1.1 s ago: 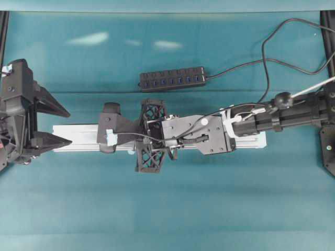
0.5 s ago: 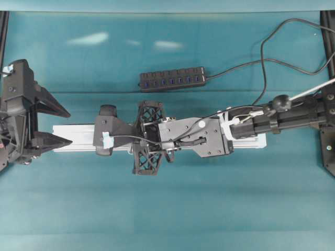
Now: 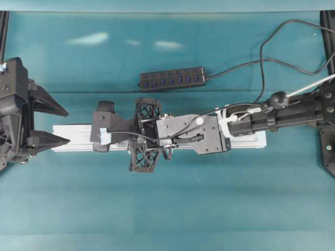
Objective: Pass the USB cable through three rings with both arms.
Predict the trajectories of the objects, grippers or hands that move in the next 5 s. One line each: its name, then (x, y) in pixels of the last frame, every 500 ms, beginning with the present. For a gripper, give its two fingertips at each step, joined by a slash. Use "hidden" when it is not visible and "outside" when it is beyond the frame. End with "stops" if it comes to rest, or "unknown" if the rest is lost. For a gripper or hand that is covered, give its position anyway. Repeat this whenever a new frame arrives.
black USB cable: (263, 77) (262, 77) (258, 77) (254, 78) (251, 78) (251, 78) stops
robot's left gripper: (67, 111)/(69, 143) (67, 111)/(70, 143) (68, 111)/(70, 143) (72, 114)/(75, 145) (84, 122)/(86, 152) (95, 124)/(96, 155) (103, 126)/(104, 156) (103, 135)/(103, 148) (103, 139)/(103, 146) stops
robot's right gripper: (130, 137)/(130, 137) (129, 139)/(129, 138) (120, 139)/(120, 138) (115, 140)/(115, 139) (113, 142)/(113, 141) (112, 140)/(112, 139) (112, 140)/(112, 139) (112, 141)/(112, 140) (112, 142)/(112, 141) (112, 155)/(115, 137) (114, 162)/(119, 128)

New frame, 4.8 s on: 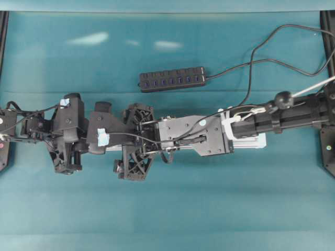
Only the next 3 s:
black USB cable: (250, 78) (246, 79) (242, 79) (240, 79) stops
robot's left gripper: (104, 139)/(104, 146) (97, 139)/(97, 146) (90, 138)/(90, 145) (90, 136)/(90, 144) (88, 133)/(88, 141) stops
robot's right gripper: (113, 164)/(118, 130) (116, 160)/(121, 125) (118, 151)/(124, 114) (142, 152)/(147, 114) (159, 153)/(161, 114) (175, 155)/(175, 116) (176, 155)/(176, 116)

